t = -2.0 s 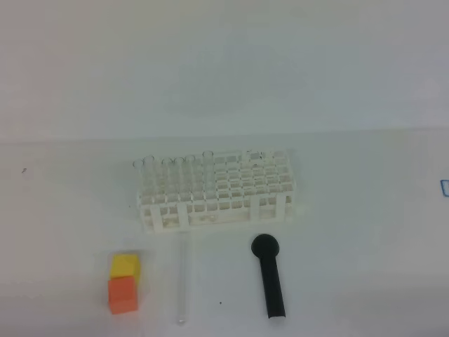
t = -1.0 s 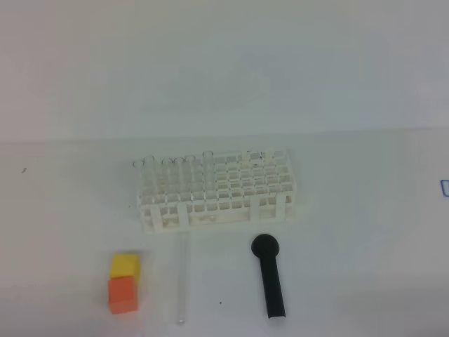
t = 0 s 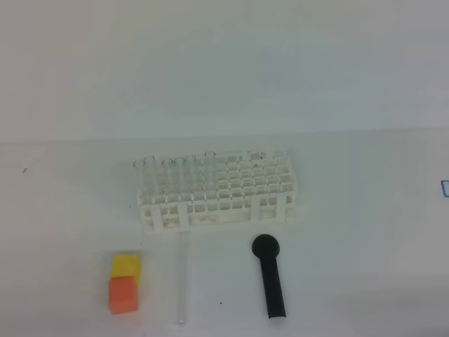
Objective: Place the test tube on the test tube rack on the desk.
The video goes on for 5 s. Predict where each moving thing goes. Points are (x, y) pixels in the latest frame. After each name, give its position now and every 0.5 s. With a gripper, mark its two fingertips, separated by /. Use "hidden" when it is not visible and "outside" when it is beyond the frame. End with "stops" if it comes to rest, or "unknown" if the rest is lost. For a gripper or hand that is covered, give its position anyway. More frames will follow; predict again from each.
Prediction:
clear glass test tube: (183, 279) (183, 279) (183, 279) (183, 279) (183, 279) (183, 279) (183, 279) (183, 279) (179, 279) (207, 251) (244, 207)
left gripper: outside outside outside (146, 298)/(146, 289) (165, 303)/(170, 300) (175, 277)/(182, 277) (163, 283)/(171, 283) (159, 303)/(197, 301) (170, 308)/(185, 308) (200, 287)/(205, 285) (241, 252)/(229, 244)

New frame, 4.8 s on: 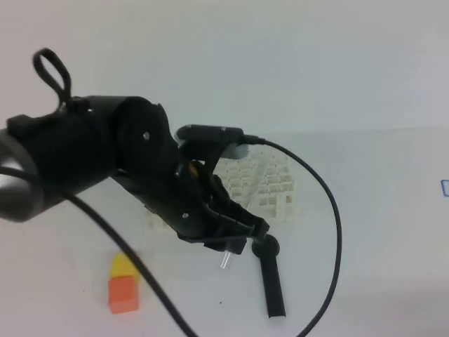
clear glass test tube: (245, 209) (243, 204) (254, 226) (266, 250) (258, 249) (214, 242) (223, 246) (241, 251) (238, 247) (235, 238) (311, 151)
left gripper: (237, 253)/(227, 248) (246, 250)/(233, 237) (262, 275)/(248, 257) (275, 301)/(262, 279) (266, 298)/(255, 276) (227, 287)/(219, 268) (235, 290)/(229, 271) (251, 296)/(245, 275) (251, 292)/(245, 272) (255, 295)/(242, 271) (252, 308)/(243, 292)
right gripper: outside outside outside outside outside (370, 285)/(373, 272) (312, 261)/(319, 231) (246, 265)/(254, 209) (210, 250)/(215, 212) (196, 225)/(200, 204) (270, 134)/(279, 109)

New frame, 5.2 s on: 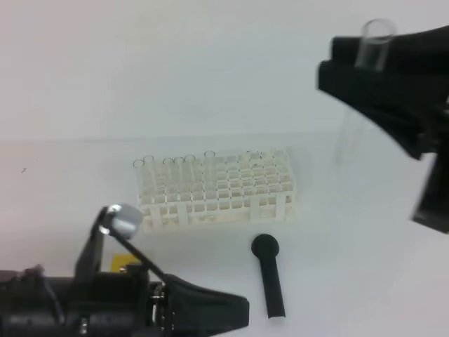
clear glass test tube: (361, 95) (386, 182) (383, 190) (381, 196) (380, 199) (379, 202) (360, 223) (314, 255) (311, 242) (325, 187) (255, 154)
left gripper: (248, 315)/(245, 305) (156, 285)/(151, 272) (134, 276)/(128, 266) (115, 270)/(109, 262) (103, 268)/(96, 260) (90, 266)/(83, 257) (34, 297)/(24, 290) outside outside outside outside
right gripper: (319, 76)/(333, 48) (344, 168)/(356, 143) (341, 176)/(352, 150) (339, 182)/(349, 156) (338, 183)/(348, 158) (338, 185)/(347, 160) (319, 204)/(328, 180) (277, 239)/(281, 217) (272, 223)/(279, 205) (299, 161)/(316, 151) (234, 122)/(252, 115)

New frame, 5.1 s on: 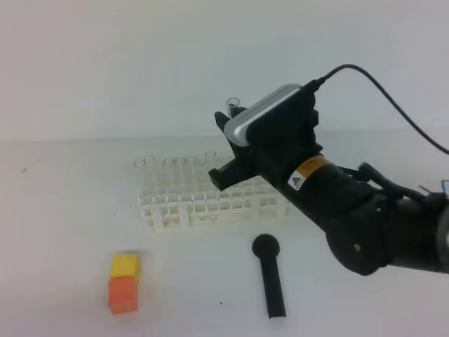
clear glass test tube: (236, 149) (226, 159) (226, 168) (225, 177) (224, 183) stops
right gripper: (216, 116)/(234, 109) (207, 124)/(225, 119) (208, 134)/(225, 129) (207, 135)/(226, 126) (223, 79)/(244, 70) outside outside outside outside outside outside

